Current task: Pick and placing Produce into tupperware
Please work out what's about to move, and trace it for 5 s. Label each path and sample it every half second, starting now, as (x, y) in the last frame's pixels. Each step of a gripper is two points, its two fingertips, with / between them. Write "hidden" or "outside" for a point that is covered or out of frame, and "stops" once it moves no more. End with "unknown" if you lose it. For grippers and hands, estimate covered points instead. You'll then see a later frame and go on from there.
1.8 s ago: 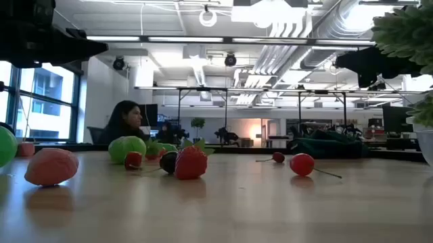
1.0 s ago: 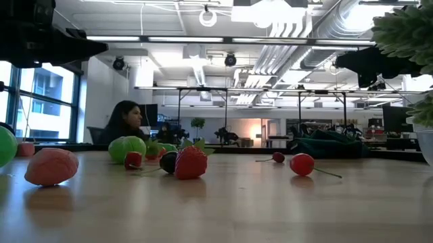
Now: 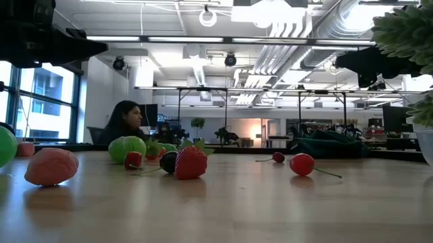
clear plastic container: (426, 145) (426, 145) (426, 145) (426, 145) (426, 145) (426, 145) (426, 145) (426, 145) (426, 145) (426, 145) (414, 144)
robot's left gripper: (107, 47)/(107, 47) (107, 47)/(107, 47) (107, 47)/(107, 47) (107, 47)/(106, 47) (107, 47)/(107, 47) outside (122, 33)/(121, 33) (124, 42)/(123, 42) (123, 54)/(122, 54) stops
robot's right gripper: (338, 63)/(338, 63) (338, 63)/(338, 63) (338, 63)/(337, 63) (337, 63)/(337, 63) (337, 61)/(337, 61) (348, 7)/(348, 7) (345, 36)/(345, 36) (392, 80)/(392, 80) outside outside (431, 155)/(431, 155)

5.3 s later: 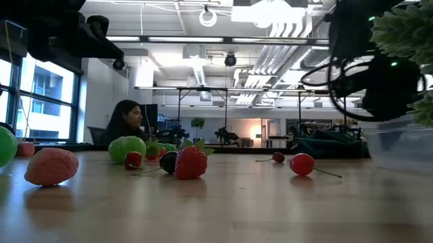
clear plastic container: (405, 144) (373, 144) (343, 144) (305, 143) (268, 142) (243, 142) (243, 142) (240, 142) stops
robot's right gripper: (386, 151)/(386, 151) (322, 146)/(322, 146) (294, 141)/(294, 141) (254, 141)/(254, 141) (229, 140)/(229, 140) (217, 137)/(217, 137) (230, 139)/(230, 139) (227, 137)/(227, 137) (219, 134)/(219, 134) (230, 98)/(230, 98) (267, 53)/(267, 53)

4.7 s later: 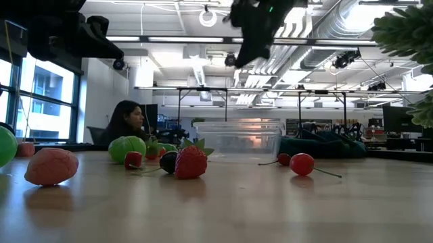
robot's left gripper: (123, 56)/(123, 56) (123, 56)/(122, 56) (114, 34)/(114, 34) (103, 25)/(103, 25) (109, 39)/(109, 39) stops
robot's right gripper: (239, 66)/(239, 66) (285, 69)/(285, 69) (306, 87)/(306, 87) (312, 87)/(312, 87) (310, 126)/(310, 126) (308, 143)/(306, 143) (297, 142)/(296, 144) (295, 147)/(295, 147) (283, 167)/(283, 166) (278, 164)/(279, 163) (277, 162)/(278, 162)

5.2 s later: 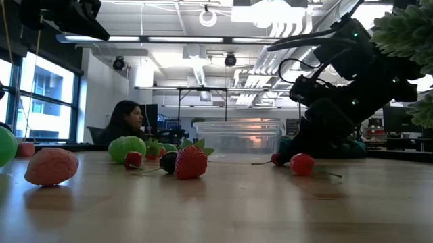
dark red cherry: (277, 159) (275, 140) (262, 59) (241, 88) (240, 133) (242, 141) (243, 146) (244, 151) stops
robot's right gripper: (277, 162)/(277, 162) (274, 140)/(274, 142) (262, 60)/(261, 62) (242, 91)/(242, 92) (241, 137)/(241, 137) (244, 141)/(244, 141) (244, 141)/(244, 141) (250, 87)/(250, 89) (284, 73)/(284, 77) (313, 118)/(311, 124) (324, 136)/(319, 139)

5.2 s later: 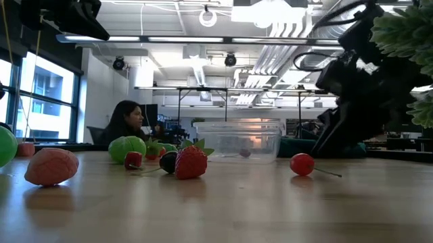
robot's right gripper: (317, 155)/(312, 155) (307, 164)/(306, 163) (312, 152)/(305, 151) (303, 131)/(291, 129) (311, 151)/(286, 146) (311, 171)/(284, 163) (305, 167)/(283, 163) (306, 170)/(283, 164) (308, 169)/(285, 164) (302, 166)/(280, 162) (303, 169)/(282, 165)

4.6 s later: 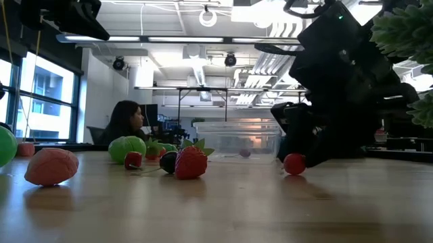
bright red cherry: (294, 164) (298, 164) (299, 164) (299, 163) (270, 101) (243, 48) (233, 61) (238, 114) (236, 148) (236, 149) (236, 152)
robot's right gripper: (302, 167)/(281, 163) (303, 169)/(282, 165) (307, 169)/(288, 166) (302, 166)/(287, 164) (282, 135)/(270, 133) (238, 39)/(235, 39) (236, 53)/(237, 54) (238, 117)/(240, 119) (235, 148)/(237, 148) stops

